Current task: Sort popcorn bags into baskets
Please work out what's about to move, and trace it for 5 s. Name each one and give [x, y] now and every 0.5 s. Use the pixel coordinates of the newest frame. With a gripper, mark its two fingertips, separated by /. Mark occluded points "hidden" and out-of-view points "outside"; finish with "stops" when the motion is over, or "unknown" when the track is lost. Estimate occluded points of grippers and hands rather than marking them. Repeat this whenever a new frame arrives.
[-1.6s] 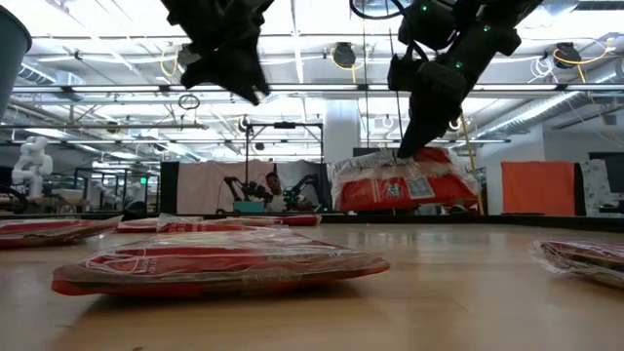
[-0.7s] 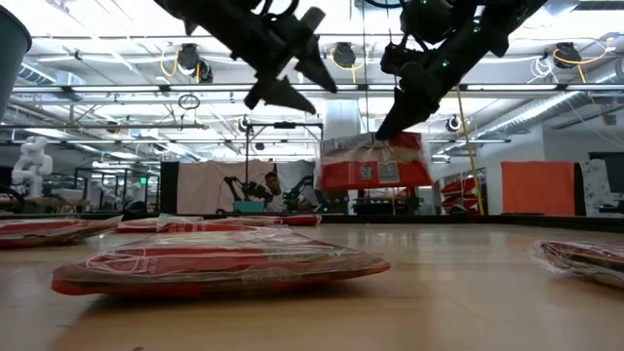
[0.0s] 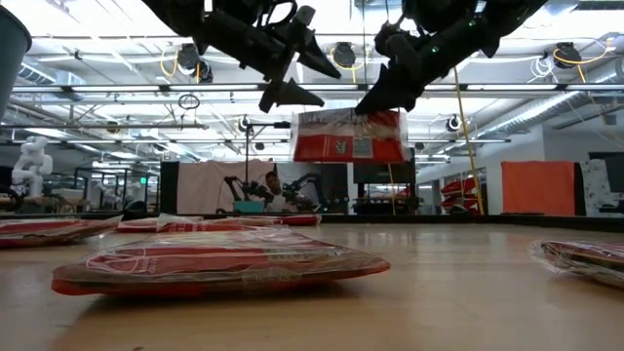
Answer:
red popcorn bag: [350, 137] [360, 167] [370, 198] [378, 223] [378, 221] [377, 218] [375, 214] [373, 212] [373, 225] [368, 224] [360, 221]
left gripper: [324, 103]/[340, 77] [327, 101]/[342, 74] [330, 98]/[344, 70] [331, 98]/[345, 69] [325, 106]/[341, 77] [319, 113]/[336, 86] [314, 142]/[331, 122] [311, 173]/[328, 157] [316, 209]/[334, 189] [317, 204]/[332, 187] [323, 193]/[334, 174]
right gripper: [355, 110]/[359, 113] [360, 138]/[365, 141] [365, 167]/[371, 169] [370, 191]/[376, 193] [373, 198]/[379, 200] [376, 205]/[382, 207] [374, 193]/[380, 195] [372, 184]/[378, 186] [372, 183]/[378, 184] [387, 202]/[396, 203] [390, 218]/[402, 219]

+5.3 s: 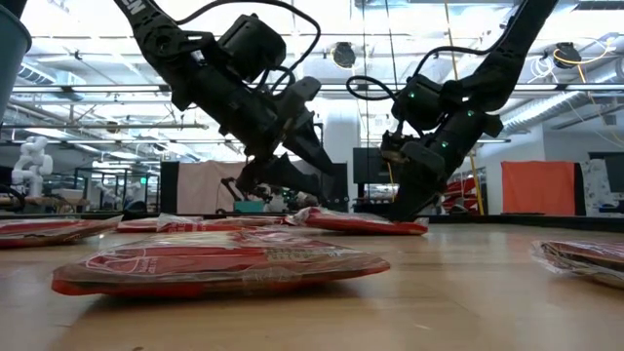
red popcorn bag: [359, 221] [366, 224] [368, 225] [366, 225] [353, 222] [350, 211] [356, 199] [356, 198] [347, 168] [328, 94] [327, 36]
left gripper: [323, 194]/[334, 175] [321, 194]/[331, 175] [323, 192]/[335, 172] [326, 186]/[344, 163] [324, 175]/[346, 149] [311, 163]/[333, 139] [295, 164]/[314, 147] [306, 181]/[323, 172] [312, 159]/[325, 155] [302, 84]/[311, 81] [301, 21]/[308, 21]
right gripper: [388, 218]/[400, 219] [392, 211]/[404, 214] [395, 186]/[409, 186] [383, 214]/[400, 218] [378, 210]/[389, 212] [376, 191]/[383, 193] [379, 165]/[384, 168] [380, 161]/[385, 164] [384, 134]/[388, 131] [397, 71]/[399, 54] [399, 38]/[402, 12]

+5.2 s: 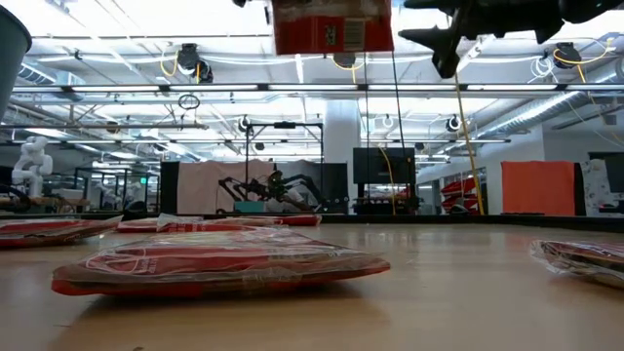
red popcorn bag: [331, 17] [330, 5] [311, 19] [291, 22] [273, 8] hidden hidden hidden hidden hidden hidden
left gripper: [302, 0]/[309, 0] outside [279, 8]/[285, 7] [273, 20]/[279, 17] outside outside outside outside outside outside outside
right gripper: [398, 33]/[402, 5] [394, 28]/[397, 1] [399, 44]/[399, 18] [399, 50]/[400, 29] [373, 1]/[380, 0] outside outside outside outside outside outside

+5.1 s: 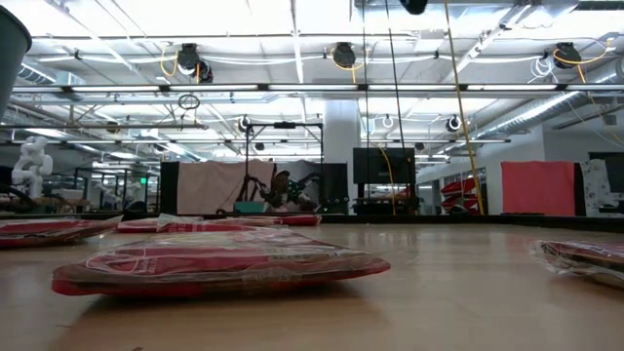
red popcorn bag: hidden hidden hidden [295, 0] [297, 0] [298, 0] hidden hidden hidden hidden [268, 12]
left gripper: outside outside [239, 0]/[244, 0] [268, 0]/[273, 0] [277, 0]/[282, 0] [278, 0]/[283, 0] outside outside outside outside outside
right gripper: outside outside [327, 0]/[331, 0] [327, 0]/[330, 0] [328, 0]/[331, 0] [329, 0]/[331, 0] outside outside outside outside [302, 5]/[303, 0]

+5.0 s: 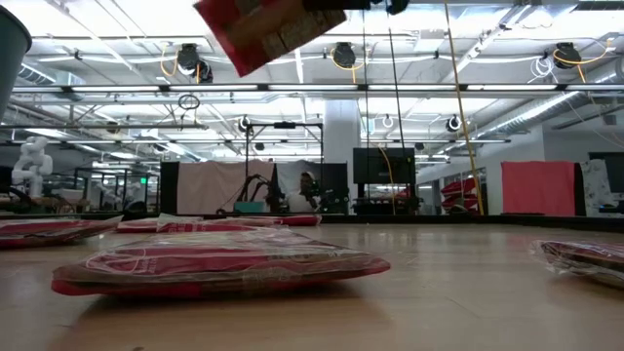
red popcorn bag: [268, 12] [259, 7] [221, 2] hidden hidden hidden hidden hidden hidden hidden hidden
right gripper: [302, 5]/[303, 0] [296, 2]/[297, 0] [294, 0]/[295, 0] [311, 16]/[309, 1] [324, 33]/[319, 6] [328, 33]/[321, 7] [327, 30]/[321, 3] [327, 30]/[320, 4] [327, 34]/[320, 10] [322, 41]/[314, 20] [316, 67]/[311, 51]

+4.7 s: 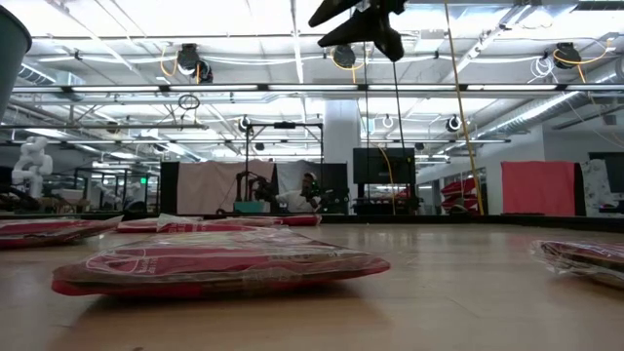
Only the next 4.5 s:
red popcorn bag: [244, 224] [244, 224] [244, 224] [244, 224] [244, 224] [244, 224] [249, 212] [270, 181] [270, 156] [269, 154]
left gripper: outside [189, 24]/[199, 16] [200, 49]/[209, 40] [215, 66]/[226, 57] [215, 67]/[224, 59] [212, 65]/[220, 56] [211, 66]/[218, 56] [215, 73]/[216, 56] [213, 91]/[220, 80] [247, 112]/[246, 99]
right gripper: [318, 44]/[309, 23] [315, 82]/[312, 69] [297, 128]/[295, 121] [264, 176]/[261, 173] [253, 212]/[246, 206] [255, 225]/[250, 219] [272, 207]/[267, 202] [286, 143]/[282, 139] [284, 85]/[280, 81] [285, 83]/[281, 80]

